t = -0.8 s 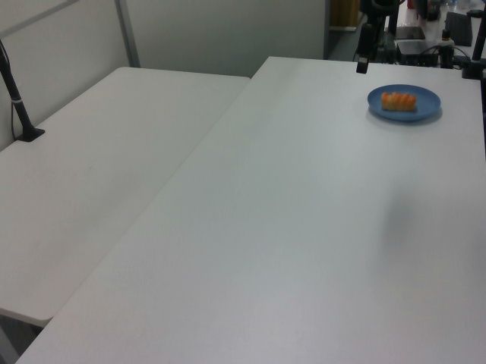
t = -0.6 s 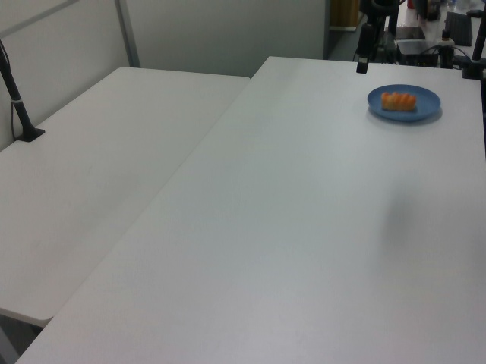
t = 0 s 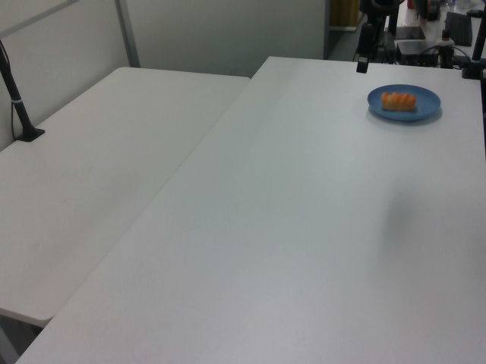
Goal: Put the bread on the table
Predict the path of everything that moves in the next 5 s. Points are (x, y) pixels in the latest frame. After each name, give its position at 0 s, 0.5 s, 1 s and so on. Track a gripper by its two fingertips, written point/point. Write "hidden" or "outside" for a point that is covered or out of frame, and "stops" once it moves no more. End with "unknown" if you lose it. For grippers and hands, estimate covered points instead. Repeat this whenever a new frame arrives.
small bread loaf: (399, 102) (399, 102) (399, 102) (399, 102) (399, 102) (399, 102) (399, 102) (398, 102) (397, 101) (397, 95) (392, 85)
gripper: (370, 62)/(362, 74) (371, 60)/(365, 73) (386, 52)/(391, 65) (400, 36)/(404, 48) (404, 38)/(405, 52) (405, 67)/(404, 81) (404, 82)/(402, 97) (404, 92)/(403, 107) (401, 102)/(400, 109) (401, 98)/(400, 105) (400, 87)/(399, 94)

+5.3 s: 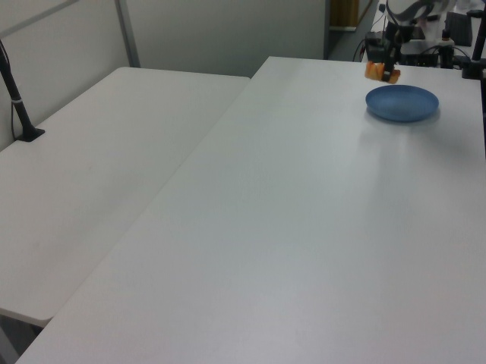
small bread loaf: (382, 72) (337, 63) (316, 78) (310, 89) (305, 93) stops
gripper: (387, 75)/(385, 81) (345, 64)/(342, 70) (324, 80)/(319, 87) (316, 90)/(311, 97) (317, 83)/(309, 96) (320, 54)/(311, 67) (358, 27)/(348, 31) (397, 9)/(380, 11) (397, 28)/(380, 34) (388, 58)/(375, 69) (369, 60)/(359, 72)

